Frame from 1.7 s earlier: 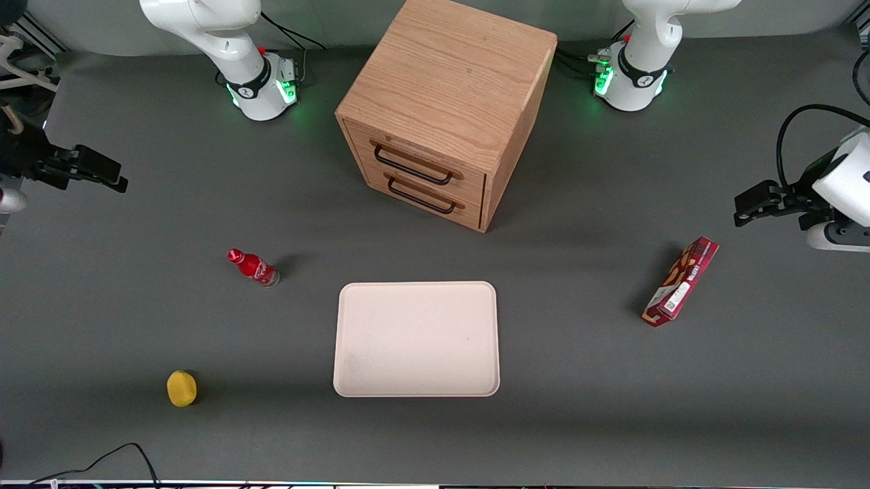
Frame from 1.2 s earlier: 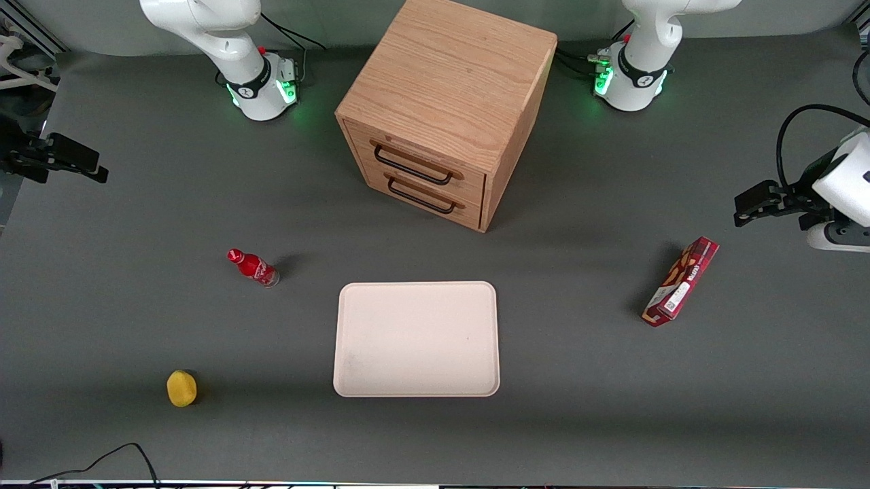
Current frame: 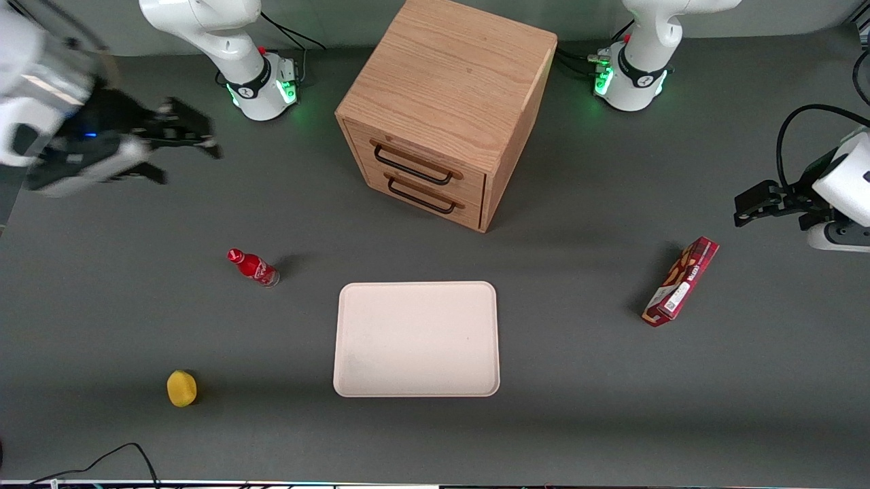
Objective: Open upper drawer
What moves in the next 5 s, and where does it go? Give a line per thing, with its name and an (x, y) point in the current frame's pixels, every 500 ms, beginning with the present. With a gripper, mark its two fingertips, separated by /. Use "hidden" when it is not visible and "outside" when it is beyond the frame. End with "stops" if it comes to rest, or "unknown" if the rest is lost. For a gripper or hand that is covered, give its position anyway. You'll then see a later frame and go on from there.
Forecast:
gripper: (166, 178)/(216, 155) (281, 186)/(326, 153) (347, 205)/(383, 169) (379, 199)/(409, 163) (384, 197)/(410, 162) (379, 200)/(405, 165) (387, 193)/(411, 157) (387, 195)/(411, 160) (387, 198)/(412, 163) (388, 205)/(413, 171) (389, 206)/(414, 173)

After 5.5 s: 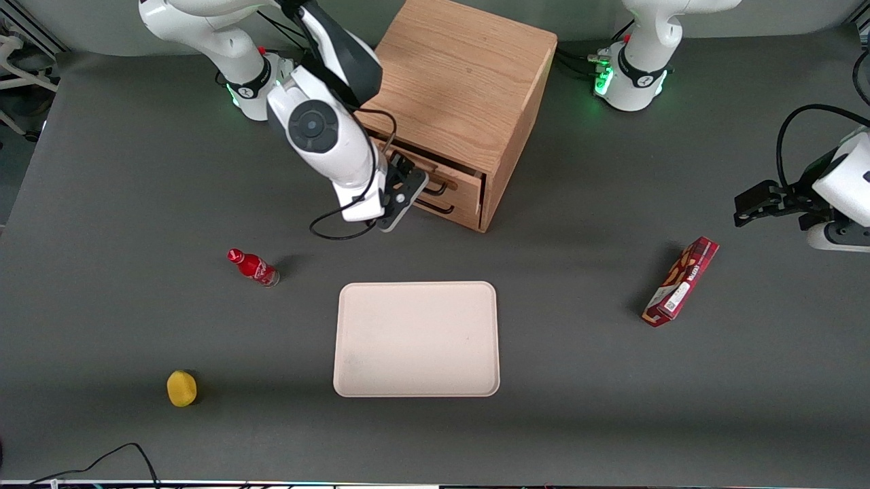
wooden upper drawer with black handle: (434, 120) (425, 138) (418, 151) (410, 165) (405, 177) (400, 187) (395, 197) (391, 204) stops
gripper: (381, 216)/(406, 182) (374, 234)/(401, 201) (366, 255)/(393, 222) (355, 268)/(383, 234) (345, 284)/(373, 250) (337, 295)/(366, 261) (328, 305)/(358, 272) (317, 312)/(347, 279) (310, 309)/(341, 274) (276, 298)/(311, 259) (162, 259)/(212, 234)

